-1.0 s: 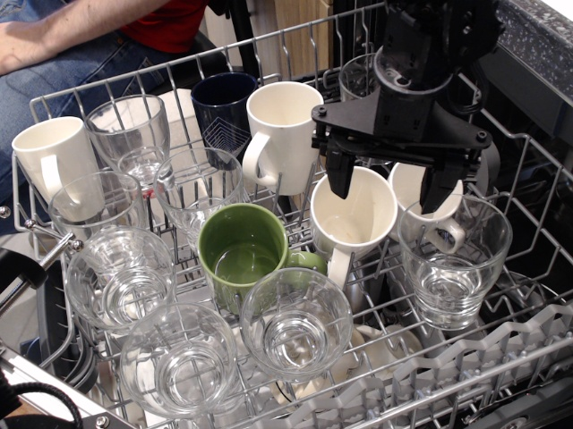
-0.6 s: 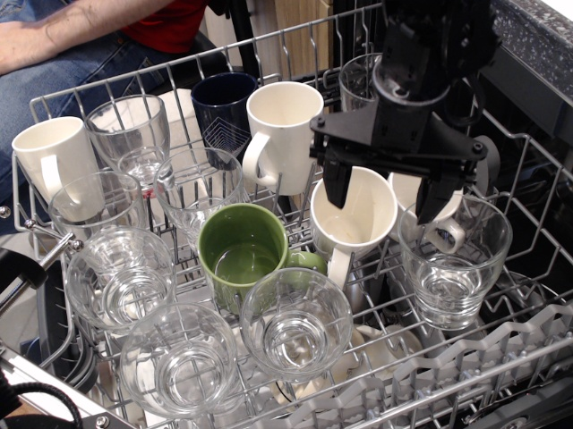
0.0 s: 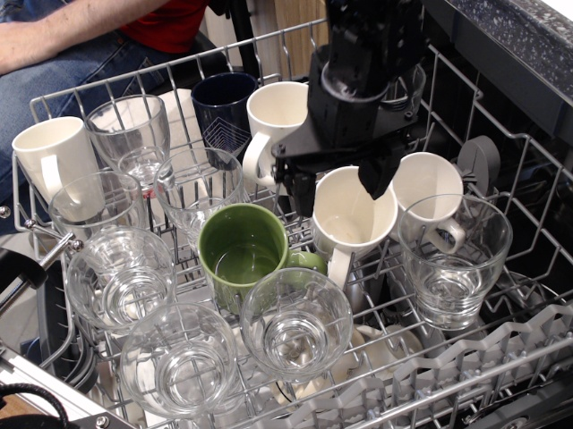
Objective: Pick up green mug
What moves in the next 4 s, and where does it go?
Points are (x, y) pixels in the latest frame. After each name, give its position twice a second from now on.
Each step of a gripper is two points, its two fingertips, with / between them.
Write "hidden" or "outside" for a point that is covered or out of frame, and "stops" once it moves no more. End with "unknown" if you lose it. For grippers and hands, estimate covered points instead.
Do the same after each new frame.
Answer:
green mug: (251, 257) (251, 257) (251, 257) (251, 257) (251, 257) (249, 258) (245, 259) (241, 229) (244, 199)
black robot gripper: (306, 216)/(374, 198) (284, 212)/(332, 170) (271, 217)/(314, 181) (262, 239)/(303, 204) (252, 261)/(291, 226) (259, 255)/(288, 230) (268, 243)/(280, 233) (269, 209)/(283, 200) (274, 177)/(290, 167)

